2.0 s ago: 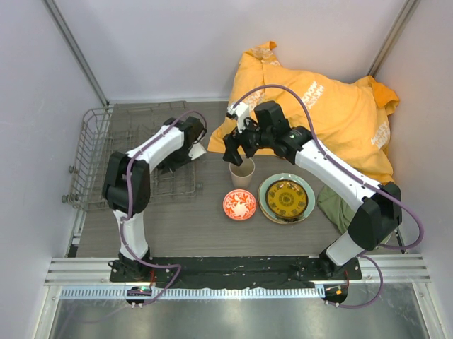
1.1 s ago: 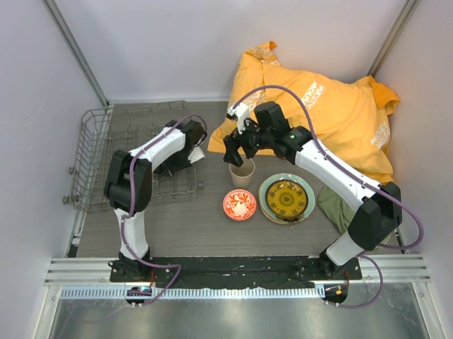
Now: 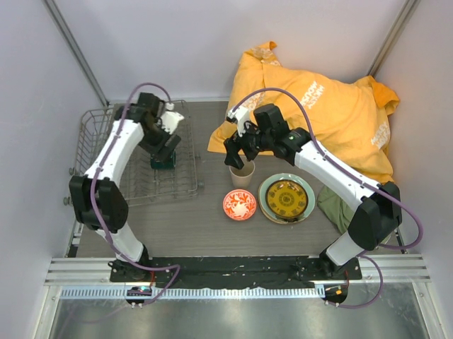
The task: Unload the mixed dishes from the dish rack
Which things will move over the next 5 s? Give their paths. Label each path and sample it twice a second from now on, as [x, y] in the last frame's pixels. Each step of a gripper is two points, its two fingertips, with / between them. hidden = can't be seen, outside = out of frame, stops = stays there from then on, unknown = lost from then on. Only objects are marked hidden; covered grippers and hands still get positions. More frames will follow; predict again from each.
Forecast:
dark green mug: [163, 158] [163, 158] [163, 158] [163, 158] [163, 158] [164, 158] [165, 157] [163, 157] [180, 156] [192, 176] [200, 168]
robot's left gripper: [152, 151]/[166, 162] [144, 146]/[158, 148] [148, 147]/[160, 145] [148, 149]/[159, 146] [153, 152]/[161, 148] [158, 153]/[163, 150] [164, 153]/[165, 152] [164, 154]/[166, 153] [183, 153]/[184, 154] [195, 181]/[196, 183] [206, 176]/[207, 177]
robot's right gripper: [226, 162]/[238, 147] [225, 162]/[238, 147] [225, 163]/[238, 147] [226, 165]/[239, 149] [227, 166]/[239, 151] [227, 166]/[239, 151] [227, 168]/[240, 152] [227, 167]/[240, 152] [234, 157]/[249, 142] [248, 142]/[265, 131] [251, 140]/[268, 130]

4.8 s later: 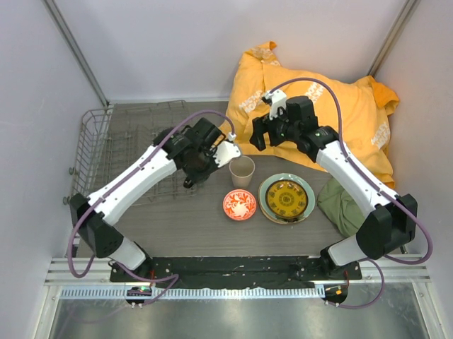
dark green mug: [197, 170] [208, 163] [211, 161] [215, 162] [216, 166] [215, 169] [213, 171] stops
robot's left gripper: [202, 176]/[202, 178] [211, 171]/[212, 172] [214, 169]/[215, 170] [218, 169]/[219, 171] [219, 173]/[220, 174] [220, 173]/[221, 175] [219, 175]/[220, 177] [219, 177]/[220, 178] [218, 176]/[221, 180] [217, 174]/[222, 181] [212, 159]/[220, 170]

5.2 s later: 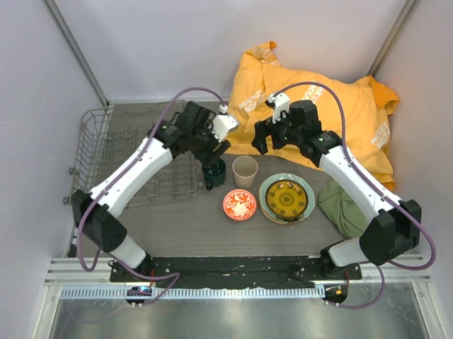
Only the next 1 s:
robot's left gripper: [206, 148]/[216, 161] [161, 129]/[185, 143] [120, 123]/[149, 125]
robot's right gripper: [253, 143]/[273, 132] [265, 140]/[288, 130] [289, 123]/[317, 118]

